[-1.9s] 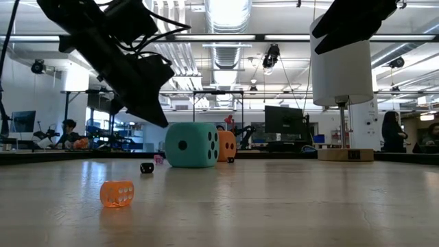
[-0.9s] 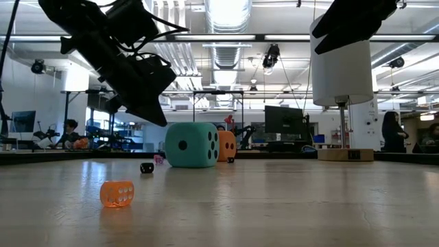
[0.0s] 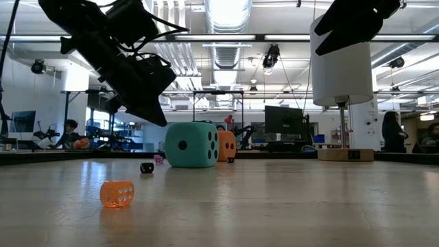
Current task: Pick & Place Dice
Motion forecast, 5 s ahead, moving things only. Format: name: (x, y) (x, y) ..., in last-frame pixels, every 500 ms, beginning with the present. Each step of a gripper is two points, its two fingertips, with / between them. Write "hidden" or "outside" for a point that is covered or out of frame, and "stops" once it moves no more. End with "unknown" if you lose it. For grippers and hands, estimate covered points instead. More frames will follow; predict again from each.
large teal foam die: (192, 145) (192, 145) (192, 145) (192, 145) (222, 145) (251, 144) (281, 144) stops
robot's left gripper: (165, 125)/(166, 125) (165, 125)/(166, 125) (165, 125)/(166, 124) (167, 133)/(168, 133) (192, 147)/(193, 147) (237, 145)/(238, 144) (233, 119)/(234, 119) (206, 49)/(206, 48) (189, 39)/(190, 38) (191, 34)/(191, 33) (191, 32)/(191, 31)
robot's right gripper: (318, 34)/(318, 53) (318, 34)/(318, 53) (318, 34)/(318, 53) (318, 34)/(318, 53) (316, 31)/(316, 51) (316, 31)/(317, 51) (314, 27)/(315, 49) (318, 30)/(315, 52) (312, 35)/(311, 55) (309, 39)/(309, 57) (299, 54)/(301, 70)

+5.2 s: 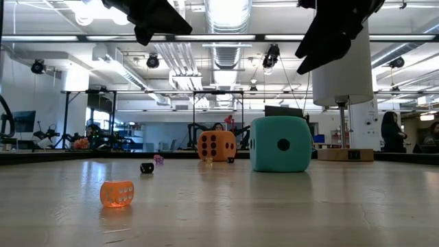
robot's left gripper: (191, 32)/(191, 31) (192, 30)/(192, 30) (189, 22)/(189, 21) (186, 23)/(186, 22) stops
robot's right gripper: (298, 57)/(300, 72) (292, 58)/(294, 74) (285, 58)/(285, 73) (285, 83)/(281, 93) (281, 89)/(277, 99) (275, 96)/(272, 106) (273, 116)/(269, 122) (276, 99)/(270, 108) (277, 114)/(270, 120) (276, 107)/(269, 115) (282, 114)/(274, 122)

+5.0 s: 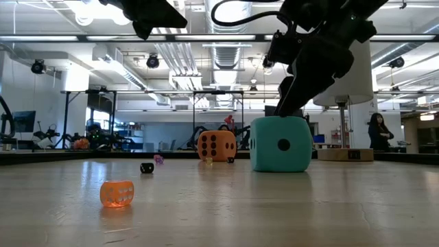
large teal foam die: (281, 144) (282, 144) (282, 144) (281, 144) (281, 144) (278, 142) (276, 139) (269, 104) (294, 64) (327, 22) (359, 16)
robot's right gripper: (282, 114)/(274, 122) (287, 119)/(277, 126) (287, 121)/(278, 128) (286, 120)/(276, 127) (285, 120)/(276, 126) (285, 121)/(276, 126) (280, 115)/(272, 121) (274, 80)/(263, 92) (317, 16)/(292, 47) outside/(314, 22) outside/(315, 23)

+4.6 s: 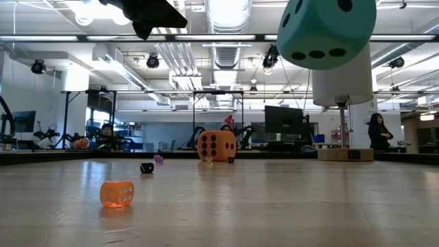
large teal foam die: (327, 23) (367, 15) (407, 6) (438, 0) hidden hidden hidden hidden hidden hidden hidden
robot's right gripper: outside/(314, 22) outside/(315, 23) outside/(372, 14) outside outside outside outside outside outside outside outside

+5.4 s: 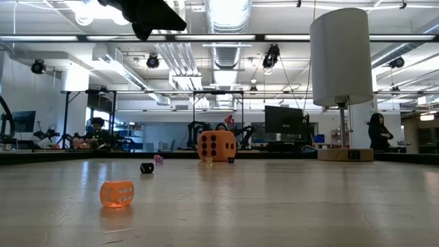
robot's right gripper: outside outside outside outside outside outside outside outside outside outside (411, 6)/(371, 45)

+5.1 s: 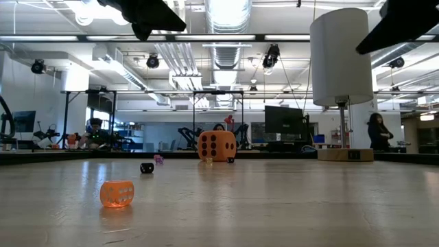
large orange foam die: (217, 146) (217, 146) (217, 146) (217, 146) (217, 146) (217, 146) (218, 146) (224, 145) (235, 145) stops
robot's left gripper: (185, 29)/(185, 28) (185, 29)/(185, 28) (185, 29)/(185, 29) (189, 66)/(190, 65) (190, 105)/(191, 105) (196, 123)/(197, 123) (206, 130)/(207, 130) (215, 130)/(216, 130) (226, 127)/(227, 127) (232, 120)/(233, 120) (217, 127)/(218, 127)
robot's right gripper: (386, 23)/(358, 52) (364, 58)/(349, 76) stops

